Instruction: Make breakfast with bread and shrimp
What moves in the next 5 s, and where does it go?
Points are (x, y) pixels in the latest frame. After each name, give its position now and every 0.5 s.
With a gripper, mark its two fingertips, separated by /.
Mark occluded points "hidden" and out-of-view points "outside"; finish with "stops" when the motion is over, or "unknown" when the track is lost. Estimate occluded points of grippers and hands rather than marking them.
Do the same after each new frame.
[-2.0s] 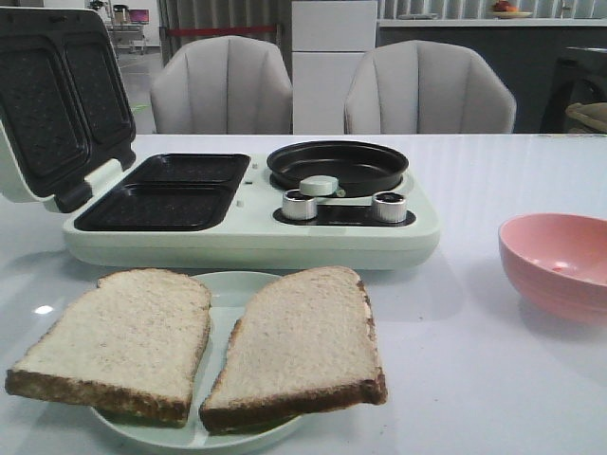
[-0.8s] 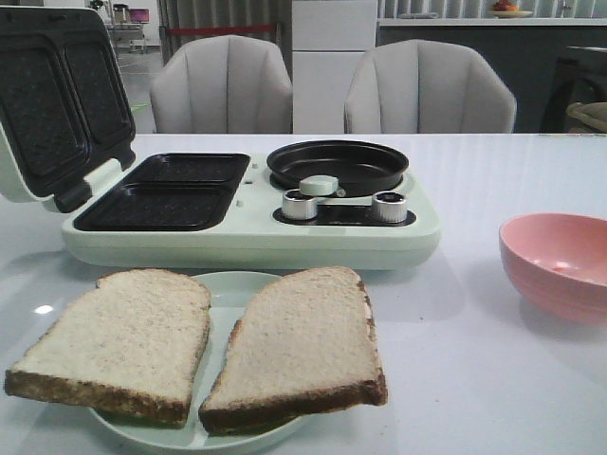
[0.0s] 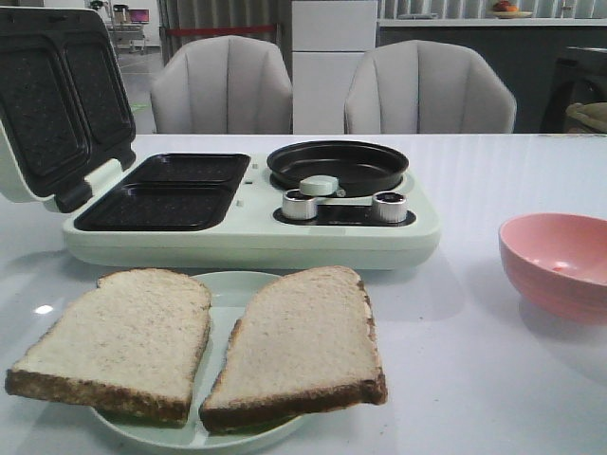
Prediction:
bread slice: (118, 345) (118, 345) (118, 345) (118, 345) (118, 345) (118, 343) (124, 284) (139, 64) (163, 93) (168, 166) (204, 120)
left gripper: outside outside outside outside (48, 300)/(6, 435) (82, 305)/(59, 415) (65, 278)/(60, 314) (59, 24)/(74, 70) (107, 63)/(118, 98) (127, 146)/(129, 177) (166, 89)/(168, 117)

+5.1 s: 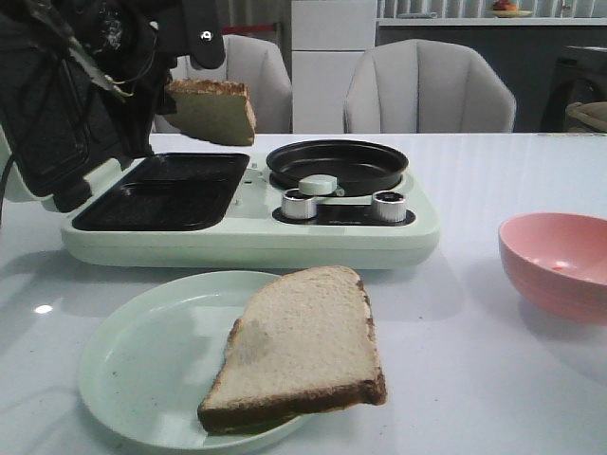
bread slice: (210, 112) (202, 125) (192, 150) (188, 162) stops
bread slice: (299, 350) (299, 350) (299, 350) (299, 350) (299, 350) (299, 350) (299, 350) (299, 350) (289, 298) (278, 235) (235, 203)
left gripper: (173, 80)/(175, 107) (169, 101)/(170, 124) (159, 135)/(156, 158) (147, 146)/(157, 166) (96, 98)/(111, 133) outside outside outside outside outside outside
right gripper: outside outside outside outside outside outside outside (347, 303)/(406, 337) (329, 256)/(378, 284) (308, 198)/(345, 218) (260, 168)/(291, 188)

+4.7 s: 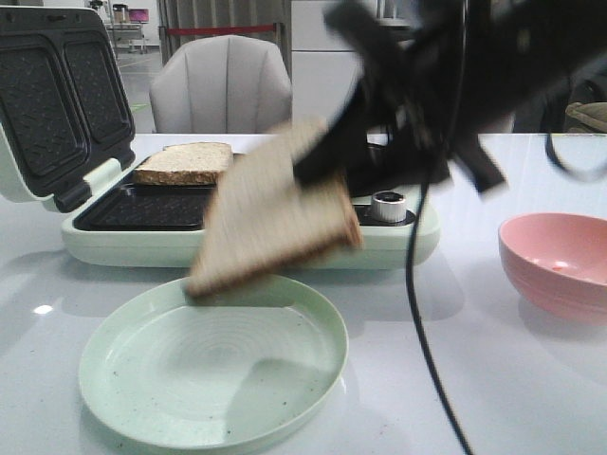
bread slice: (273, 210) (211, 199) (149, 187) (138, 187) (141, 190) (144, 194) stops
right gripper: (300, 175)/(332, 193) (235, 163)/(266, 185) (170, 151)/(199, 177) outside outside outside outside outside outside outside outside

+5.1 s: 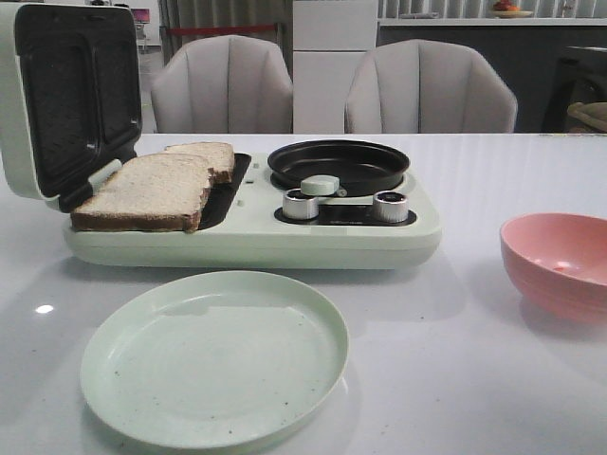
mint green sandwich maker lid: (70, 102) (149, 139) (159, 160) stops
pink bowl: (569, 266) (569, 266) (569, 266) (569, 266) (569, 266) (569, 266) (572, 264) (562, 241) (490, 94) (401, 18) (383, 9)
orange shrimp: hidden hidden hidden hidden hidden hidden hidden (552, 245) (474, 114) (378, 62) (367, 52)
orange shrimp: hidden hidden hidden hidden hidden hidden hidden (581, 249) (512, 115) (409, 62) (392, 51)
right gripper: outside outside outside outside outside (605, 218)/(605, 232) (602, 238)/(605, 252) (605, 228)/(605, 242) (532, 74)/(552, 86) outside outside

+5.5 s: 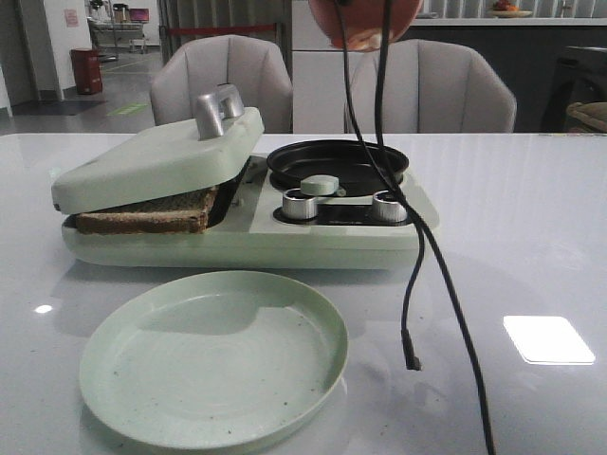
pink bowl: (365, 0) (362, 2) (378, 18) (520, 73) (583, 201) (584, 269) (582, 275) stops
orange shrimp: (355, 42) (332, 171) (314, 174) stops
orange shrimp: (375, 40) (341, 52) (303, 173) stops
right gripper: outside outside (361, 16)/(371, 10) (538, 54)/(541, 61) outside outside outside outside outside outside outside

